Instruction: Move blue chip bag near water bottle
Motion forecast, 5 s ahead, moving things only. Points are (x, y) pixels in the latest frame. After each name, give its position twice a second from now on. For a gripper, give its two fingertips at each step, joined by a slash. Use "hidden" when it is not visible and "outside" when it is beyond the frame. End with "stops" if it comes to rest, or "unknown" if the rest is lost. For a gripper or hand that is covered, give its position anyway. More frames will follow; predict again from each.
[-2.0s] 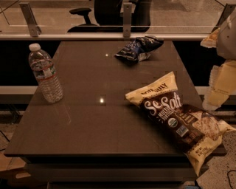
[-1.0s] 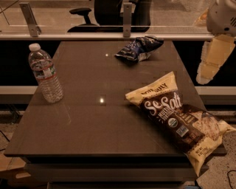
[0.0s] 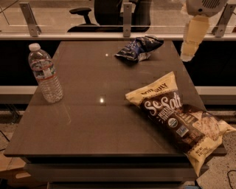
robot gripper with tan fingers: (185, 60)/(182, 11) (176, 58)/(176, 12) (168, 56)/(169, 14) (166, 54)/(167, 14) (164, 54)/(165, 15) (160, 58)/(162, 20) (159, 59)/(160, 21) (155, 60)/(157, 24) (152, 63)/(154, 28) (149, 60)/(151, 36) (147, 57)/(148, 45)

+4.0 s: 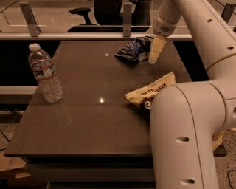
blue chip bag: (139, 49) (138, 50) (137, 50) (137, 51) (139, 50) (141, 47) (143, 43) (144, 42) (141, 42) (131, 46) (119, 49)
robot gripper with tan fingers: (152, 63)/(154, 28) (149, 60)/(151, 36) (147, 57)/(148, 45) (146, 55)/(147, 50) (149, 52)/(150, 48) (151, 49)/(152, 44) (154, 46)/(155, 41) (156, 44)/(157, 39) (154, 47)/(155, 41) (144, 49)/(145, 44) (133, 53)/(133, 47)

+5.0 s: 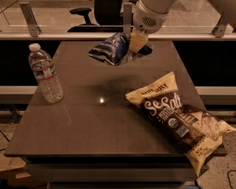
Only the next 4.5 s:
blue chip bag: (119, 49) (111, 54) (102, 58) (94, 61) (89, 63) (84, 64) (82, 66) (81, 68) stops
robot gripper with tan fingers: (133, 53)/(133, 47) (124, 57)/(125, 51) (115, 62)/(116, 56) (108, 65)/(109, 60) (103, 67)/(104, 61) (97, 68)/(98, 62) (94, 69)/(95, 64) (92, 71)/(93, 65) stops

